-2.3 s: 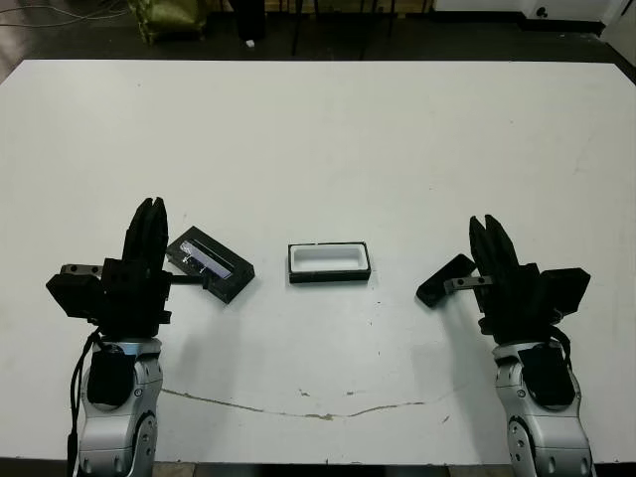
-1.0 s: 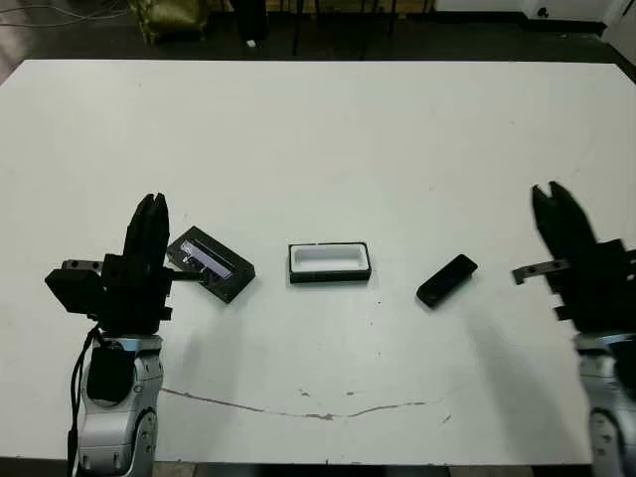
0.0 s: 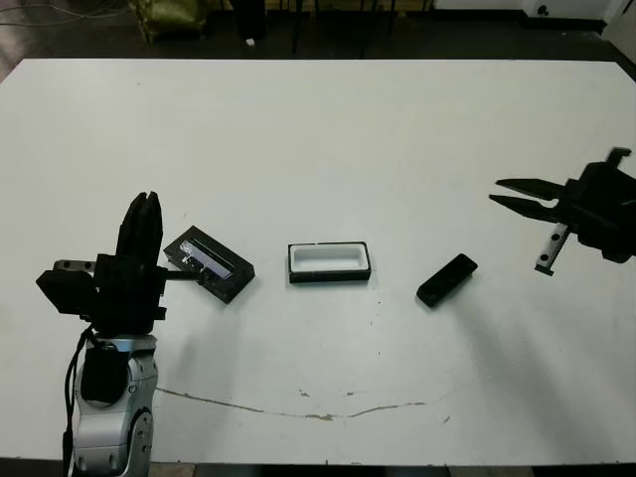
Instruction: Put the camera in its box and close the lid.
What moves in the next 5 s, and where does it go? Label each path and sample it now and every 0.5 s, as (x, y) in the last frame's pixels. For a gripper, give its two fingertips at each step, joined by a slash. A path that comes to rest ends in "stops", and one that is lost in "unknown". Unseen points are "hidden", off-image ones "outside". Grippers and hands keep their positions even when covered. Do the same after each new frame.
small black camera: (447, 280) (447, 280) (447, 280) (447, 280) (447, 280) (447, 280) (447, 280) (447, 280) (443, 279) (432, 275) (423, 273)
right gripper: (489, 197)/(496, 182) (480, 227)/(483, 212) (481, 249)/(480, 235) (479, 258)/(477, 245) (480, 263)/(477, 250) (483, 276)/(481, 264) (489, 290)/(487, 278) (485, 285)/(484, 274) (470, 271)/(471, 261) (448, 256)/(449, 246) (428, 246)/(428, 238)

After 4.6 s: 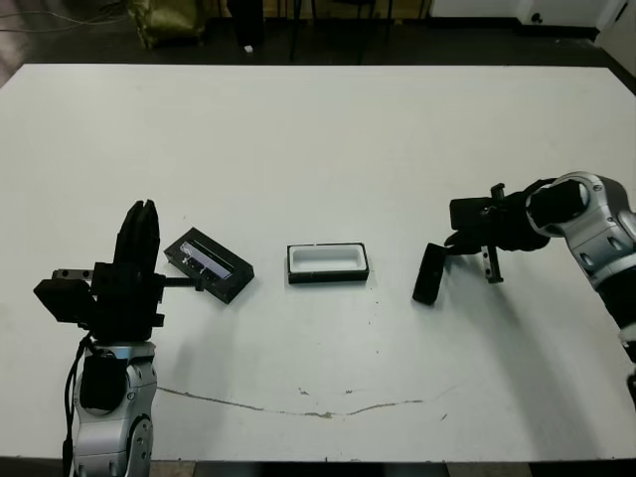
small black camera: (429, 274) (421, 272) (416, 272) (410, 272) stops
right gripper: (443, 253)/(444, 243) (424, 244)/(424, 236) (413, 241)/(413, 232) (401, 237)/(402, 228) (398, 224)/(400, 215) (430, 175)/(436, 167) (451, 174)/(461, 167) (438, 234)/(463, 218) (416, 274)/(465, 231) (396, 290)/(456, 239) (383, 294)/(440, 255)

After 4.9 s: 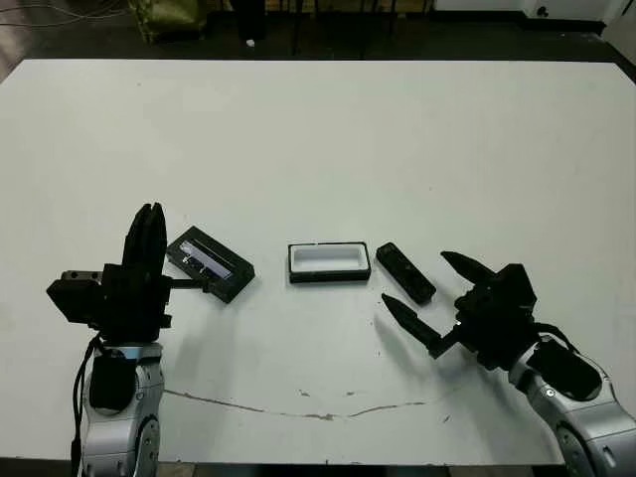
small black camera: (405, 272) (405, 272) (405, 272) (409, 268) (432, 230) (443, 134) (396, 150) (362, 187) (356, 206) (350, 225) (344, 243)
right gripper: (382, 294)/(440, 252) (389, 295)/(438, 263) (396, 296)/(435, 273) (407, 290)/(433, 274) (433, 252)/(455, 237) (448, 161)/(471, 140) (409, 169)/(423, 141) (380, 202)/(384, 174) (374, 220)/(378, 191) (369, 237)/(372, 209) (364, 255)/(367, 227)

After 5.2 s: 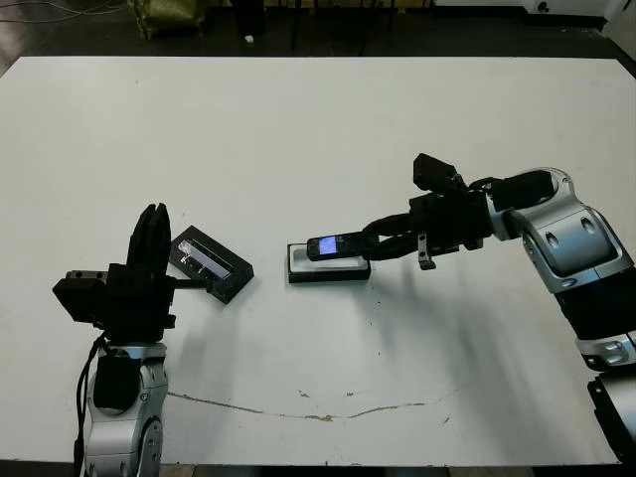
small black camera: (342, 245) (331, 251) (329, 252) stops
right gripper: (362, 257)/(365, 229) (351, 261)/(352, 234) (348, 262)/(349, 236) (346, 263)/(347, 236) (345, 264)/(346, 237) (342, 265)/(343, 237) (334, 266)/(335, 233) (328, 263)/(331, 221) (330, 244)/(344, 176) (341, 204)/(372, 149) (339, 206)/(362, 171)

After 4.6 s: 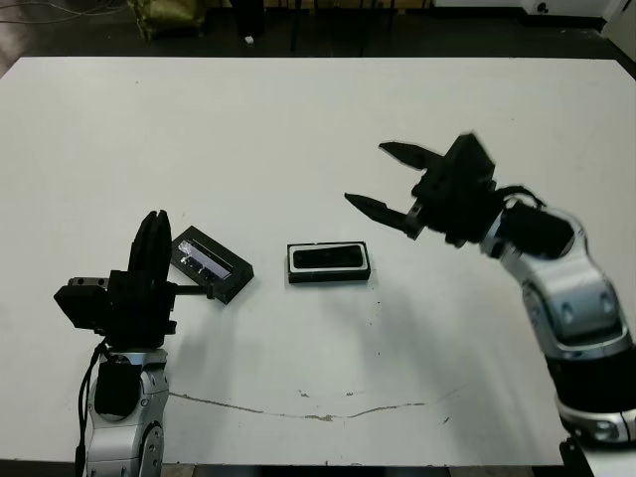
left gripper: (153, 211)/(163, 210) (154, 211)/(164, 210) (155, 212)/(165, 211) (155, 211)/(165, 210) (155, 210)/(165, 209) (154, 211)/(164, 210) (163, 183)/(174, 185) (200, 107)/(210, 120) (260, 156)/(263, 170) (261, 193)/(262, 206) (261, 231)/(260, 242)
right gripper: (344, 195)/(379, 145) (337, 209)/(358, 177) (331, 223)/(337, 210) (340, 239)/(346, 227) (344, 258)/(350, 246) (372, 249)/(377, 238) (415, 174)/(425, 164) (454, 151)/(466, 142) (461, 148)/(473, 140) (456, 152)/(468, 144) (452, 155)/(464, 147)

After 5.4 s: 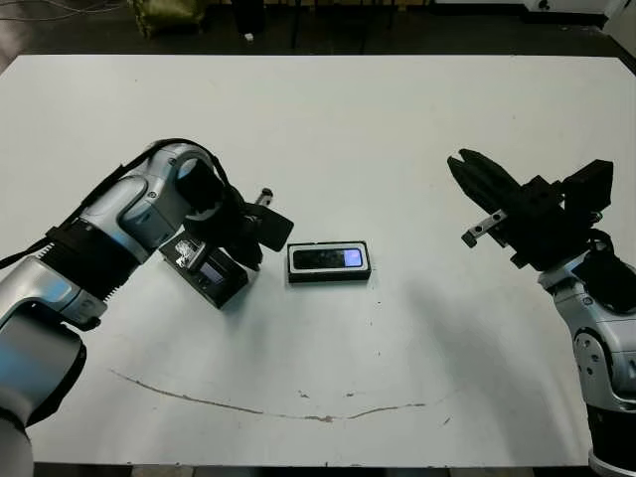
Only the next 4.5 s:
black box lid: (204, 268) (198, 273) (181, 282) (167, 284) (157, 284) stops
left gripper: (261, 260)/(258, 270) (250, 267)/(245, 276) (224, 286)/(217, 294) (207, 299)/(200, 307) (206, 295)/(200, 303) (228, 246)/(229, 255) (163, 246)/(176, 249) (118, 251)/(168, 259) (112, 257)/(192, 273) (129, 276)/(205, 288)
right gripper: (448, 158)/(460, 150) (447, 159)/(459, 151) (449, 159)/(461, 151) (454, 158)/(466, 150) (457, 158)/(469, 149) (453, 162)/(465, 153) (448, 168)/(459, 160) (440, 177)/(451, 169) (436, 182)/(447, 175) (436, 183)/(446, 176)

